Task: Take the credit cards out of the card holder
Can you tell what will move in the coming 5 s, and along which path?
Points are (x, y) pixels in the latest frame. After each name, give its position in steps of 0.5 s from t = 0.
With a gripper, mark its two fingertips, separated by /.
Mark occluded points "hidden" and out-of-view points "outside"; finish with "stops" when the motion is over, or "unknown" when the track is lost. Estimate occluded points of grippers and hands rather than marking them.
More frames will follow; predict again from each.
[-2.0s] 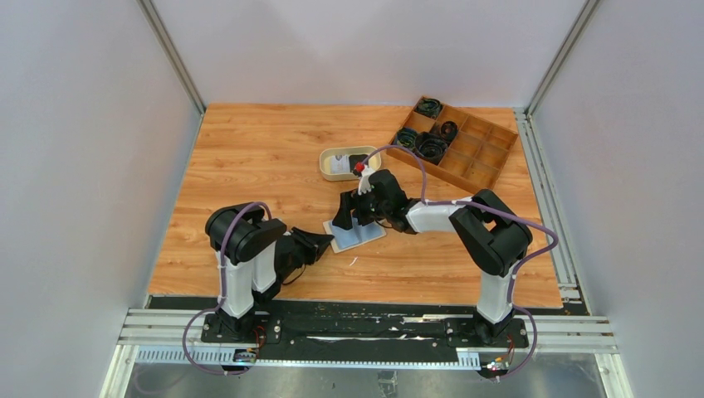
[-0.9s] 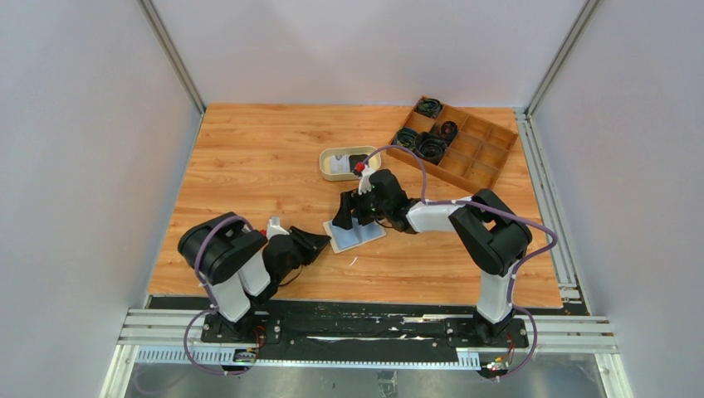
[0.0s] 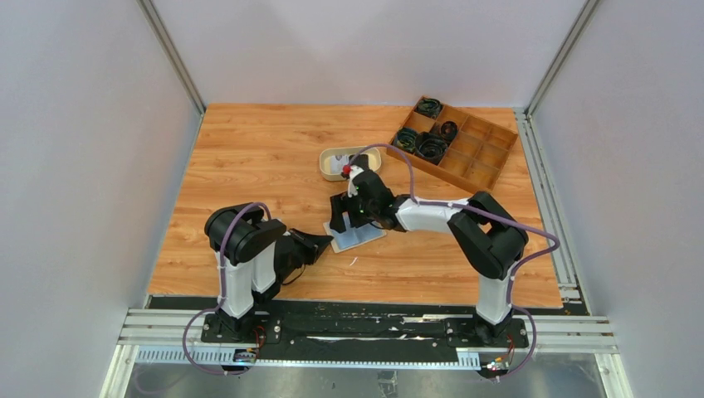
beige card holder with blue sleeves: (354, 233) (355, 233) (357, 234) (359, 236) (362, 249) (362, 252) (357, 247) (346, 235) (339, 235) (334, 237) (331, 239)
white credit card: hidden hidden hidden hidden hidden hidden (348, 241) (337, 231) (331, 233) (326, 237) (323, 239)
robot's left gripper: (331, 239)/(331, 239) (331, 239)/(331, 239) (331, 239)/(331, 239) (333, 239)/(333, 239) (336, 239)/(336, 239) (336, 239)/(336, 239) (331, 236)/(331, 236) (321, 227)/(321, 227) (311, 226)/(311, 226) (304, 236)/(304, 236) (303, 237)/(303, 237)
robot's right gripper: (331, 227)/(351, 218) (330, 233)/(353, 222) (332, 232)/(357, 222) (337, 232)/(362, 223) (348, 232)/(374, 224) (359, 230)/(385, 221) (387, 238)/(415, 227) (354, 223)/(377, 219) (332, 217)/(348, 220) (331, 217)/(347, 222) (322, 230)/(338, 234)

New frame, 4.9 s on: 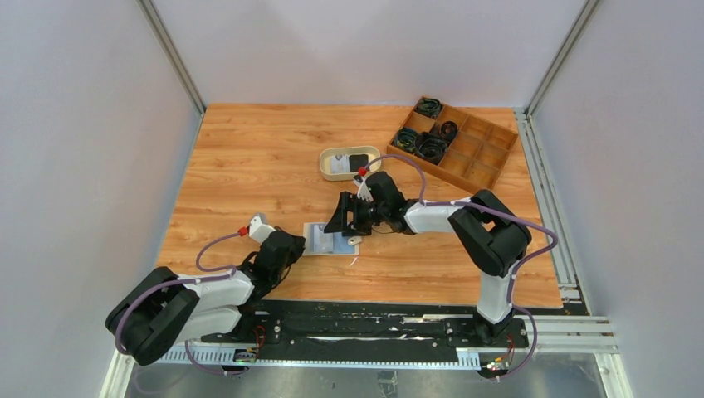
white credit card: (323, 239) (323, 239) (322, 239) (320, 239) (325, 236) (340, 222) (344, 159) (340, 160) (337, 164) hidden (339, 164)
robot's right gripper: (325, 230)/(341, 234) (319, 232)/(334, 235) (315, 231)/(327, 237) (323, 238)/(325, 239) (328, 241)/(328, 241) (348, 229)/(348, 229) (349, 156)/(349, 156) (346, 161)/(346, 161) (340, 167)/(346, 169) (337, 151)/(354, 148) (323, 225)/(341, 218)

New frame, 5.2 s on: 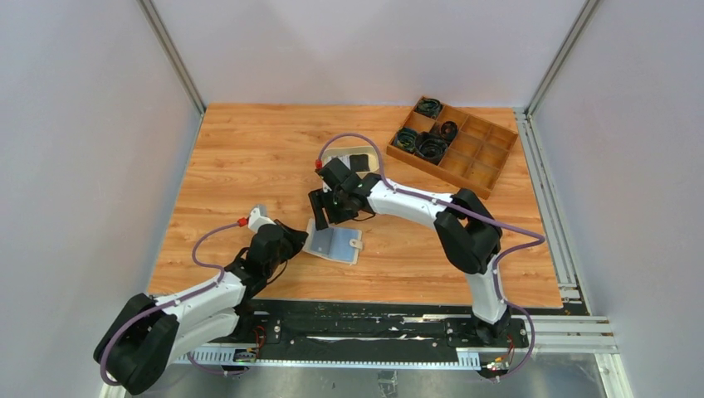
beige card holder with blue sleeves: (332, 242) (333, 243) (331, 250) (329, 253) (326, 251) (324, 252) stops
black credit card: hidden hidden (320, 250) (338, 255) (328, 249) (324, 248) (321, 249) (318, 250) (314, 250) (319, 251) (332, 245)
robot's left gripper: (306, 232)/(306, 232) (307, 232)/(307, 232) (304, 238)/(304, 238) (302, 237)/(302, 237) (297, 239)/(297, 239) (296, 241)/(296, 241) (294, 244)/(294, 244) stops
robot's right gripper: (318, 227)/(337, 220) (310, 230)/(330, 222) (317, 242)/(336, 233) (331, 247)/(351, 237) (319, 234)/(343, 224) (319, 255)/(339, 253) (315, 242)/(331, 246) (316, 244)/(330, 252) (313, 243)/(322, 251) (318, 248)/(318, 248) (339, 254)/(339, 254)

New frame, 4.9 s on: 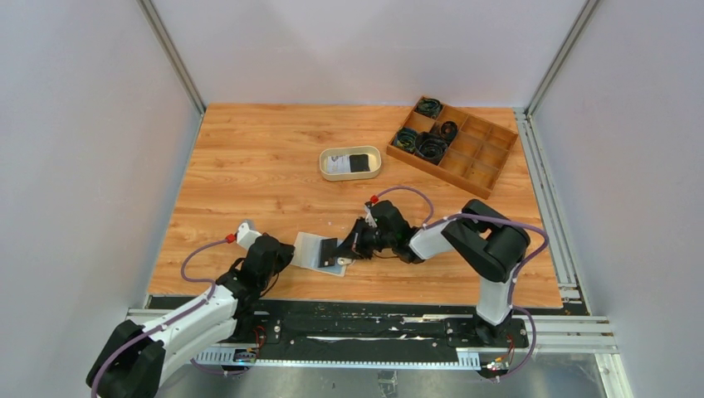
black credit card: (329, 253) (346, 214) (351, 152) (358, 159) (369, 161) (372, 161) (372, 163) (372, 164) hidden hidden (372, 164)
robot's left gripper: (292, 245)/(292, 245) (290, 245)/(290, 245) (289, 246)/(289, 246) (288, 246)/(288, 246) (288, 246)/(288, 246) (288, 246)/(288, 246) (288, 244)/(288, 244) (289, 242)/(289, 242) (302, 237)/(302, 237) (304, 232)/(304, 232) (286, 226)/(286, 226)
robot's right gripper: (334, 253)/(334, 253) (352, 214)/(352, 214) (356, 150)/(356, 150) (364, 164)/(364, 164) (374, 162)/(374, 162) (374, 162)/(374, 162) (376, 157)/(385, 161) (394, 141)/(411, 144) (382, 165)/(401, 163) (355, 219)/(371, 215) (359, 221)/(377, 218)

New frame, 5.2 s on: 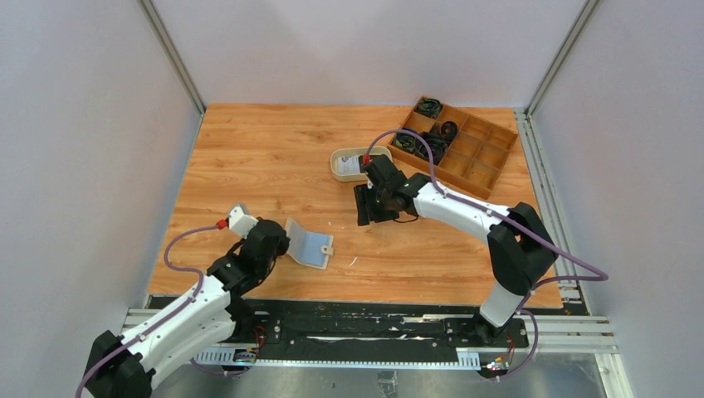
beige card holder with blue sleeves: (308, 245) (320, 246) (337, 247) (335, 249) (331, 248) (331, 248) (328, 247) (322, 245) stops
robot's left gripper: (283, 229)/(283, 229) (298, 226)/(298, 226) (313, 233)/(313, 233) (329, 231)/(329, 231) (340, 234)/(340, 234) (337, 233)/(337, 233) (325, 234)/(325, 234) (306, 225)/(313, 221) (285, 238)/(305, 222) (288, 238)/(307, 224) (291, 237)/(307, 226)
robot's right gripper: (359, 223)/(377, 219) (351, 233)/(367, 230) (346, 245)/(361, 244) (340, 247)/(353, 247) (335, 245)/(347, 245) (339, 244)/(349, 245) (350, 239)/(360, 241) (355, 238)/(365, 239) (358, 240)/(365, 241) (350, 248)/(362, 247) (335, 256)/(347, 253)

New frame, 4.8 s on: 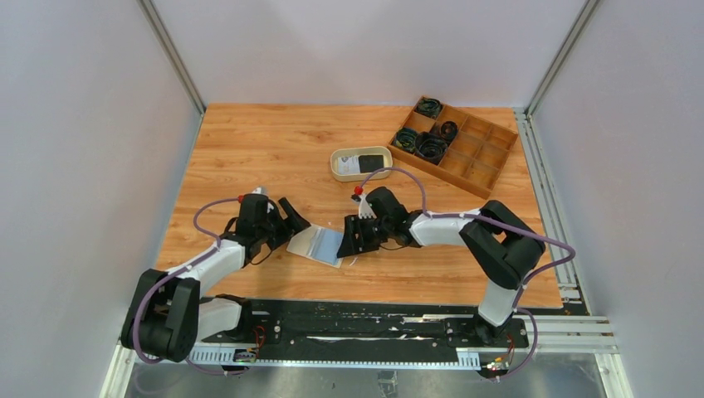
beige card holder with blue sleeves: (317, 245) (317, 245) (327, 242) (331, 238) stops
robot's left gripper: (291, 237)/(309, 224) (292, 239)/(306, 229) (295, 245)/(305, 237) (301, 247)/(309, 239) (303, 246)/(311, 238) (306, 246)/(308, 243) stops
robot's right gripper: (338, 255)/(350, 253) (341, 254)/(348, 253) (356, 243)/(356, 243) (362, 236)/(362, 236) (362, 236)/(362, 236) (361, 236)/(361, 236) (363, 235)/(363, 235) (358, 218)/(370, 215) (327, 235)/(338, 233) (318, 237)/(328, 237) (320, 238)/(329, 240)

